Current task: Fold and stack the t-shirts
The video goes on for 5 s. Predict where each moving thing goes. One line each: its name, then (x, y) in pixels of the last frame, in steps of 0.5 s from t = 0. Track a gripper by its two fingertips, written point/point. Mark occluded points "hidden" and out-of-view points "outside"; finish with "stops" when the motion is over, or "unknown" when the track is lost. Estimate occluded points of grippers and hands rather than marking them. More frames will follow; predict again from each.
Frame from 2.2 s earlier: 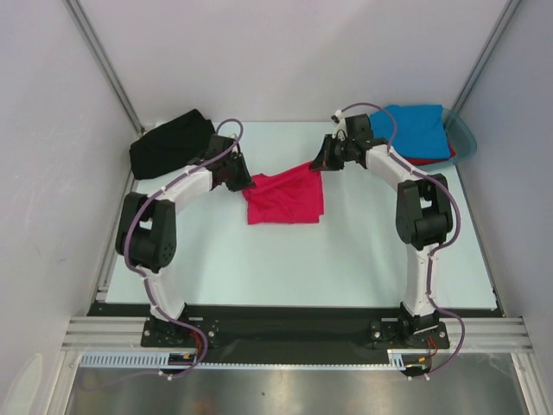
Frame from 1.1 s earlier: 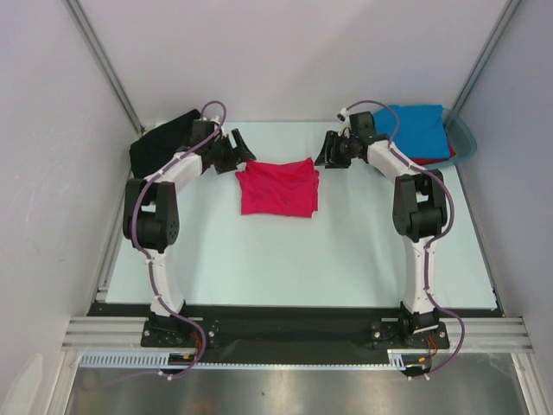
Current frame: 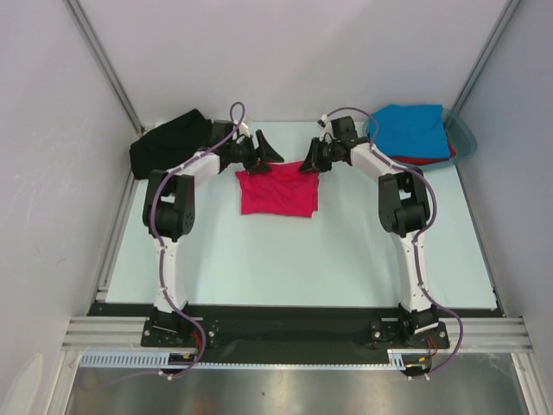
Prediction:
robot's left gripper: (272, 169)/(283, 161) (274, 170)/(285, 161) (257, 157)/(271, 150) (245, 154)/(262, 149) (228, 177)/(249, 170) (234, 176)/(255, 171) (253, 177)/(258, 176) (239, 181)/(259, 177) (234, 171)/(255, 166) (242, 177)/(262, 173) (271, 171)/(271, 171)
robot's right gripper: (300, 171)/(301, 172) (306, 166)/(307, 166) (319, 162)/(322, 162) (306, 167)/(312, 167) (301, 180)/(308, 181) (302, 183)/(310, 183) (304, 184)/(311, 184) (305, 189)/(313, 190) stops

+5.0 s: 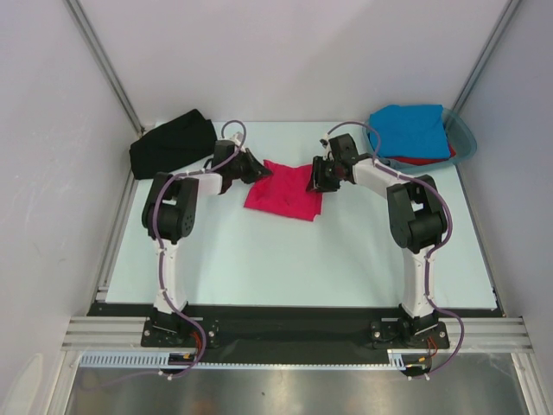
robot's left gripper: (271, 173)/(271, 173) (251, 174)/(261, 166) (247, 163)/(261, 158) (249, 173)/(263, 168) (253, 175)/(267, 170) (268, 174)/(268, 174) (261, 177)/(261, 177) stops
robot's right gripper: (308, 190)/(315, 191) (310, 195)/(318, 196) (314, 192)/(322, 193) (315, 192)/(323, 193) (315, 192)/(323, 193) (317, 193)/(325, 194) (327, 194)/(335, 195) (316, 190)/(324, 192) (303, 197)/(303, 197) (316, 185)/(320, 196) (318, 199)/(318, 199)

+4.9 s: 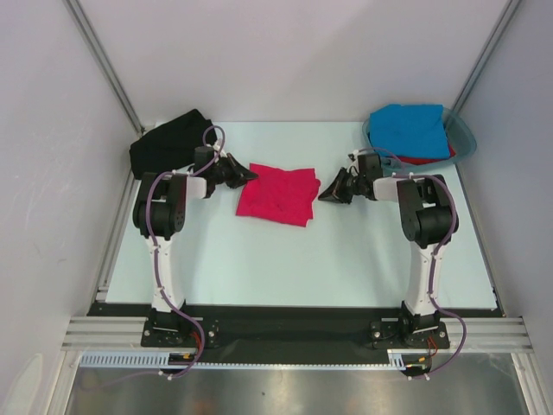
robot's left gripper: (258, 176)/(258, 176) (258, 177)/(258, 177) (258, 179)/(260, 177) (240, 176)/(256, 167) (272, 182)/(279, 177) (261, 184)/(273, 179) (244, 181)/(260, 176) (249, 194)/(265, 189) (249, 212)/(264, 207) (237, 207)/(255, 204) (234, 205)/(254, 202)
robot's right gripper: (319, 198)/(319, 198) (306, 206)/(306, 206) (308, 205)/(309, 205) (313, 190)/(323, 192) (291, 196)/(291, 196) (297, 202)/(297, 202) (313, 196)/(314, 196) (287, 202)/(289, 202) (287, 215)/(288, 215) (309, 214)/(310, 215) (318, 211)/(332, 211)

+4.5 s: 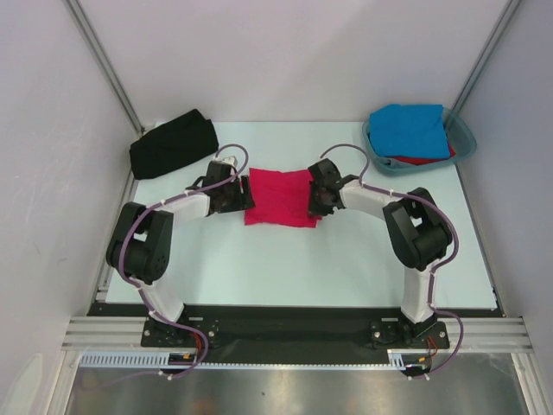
pink-red t-shirt: (283, 198) (285, 198) (288, 199) (288, 199) (288, 199) (288, 199) (288, 199) (293, 200) (291, 182) (280, 147) (243, 141)
robot's left gripper: (236, 207)/(254, 205) (233, 202)/(255, 200) (235, 191)/(259, 187) (231, 179)/(258, 177) (218, 158)/(247, 155) (222, 191)/(248, 187) (240, 197)/(263, 192) (262, 192)/(280, 187) (291, 202)/(291, 202) (289, 152)/(289, 152) (192, 101)/(192, 101)
robot's right gripper: (311, 214)/(312, 214) (317, 209)/(333, 209) (323, 191)/(345, 191) (326, 191)/(349, 192) (323, 189)/(347, 189) (325, 190)/(348, 189) (329, 191)/(353, 191) (331, 190)/(355, 190) (333, 191)/(356, 190) (337, 193)/(361, 193) (337, 193)/(360, 194)

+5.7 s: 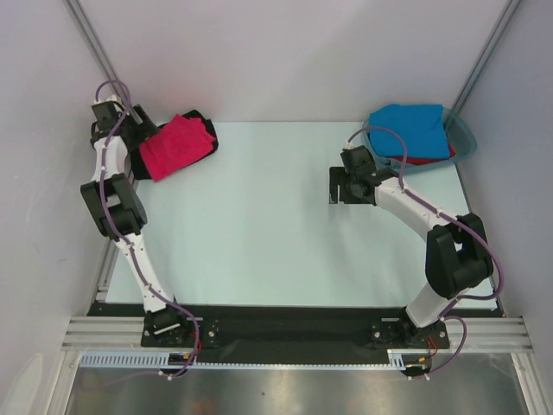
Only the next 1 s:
robot's left gripper: (139, 144)/(159, 131) (148, 142)/(168, 128) (219, 130)/(243, 128)

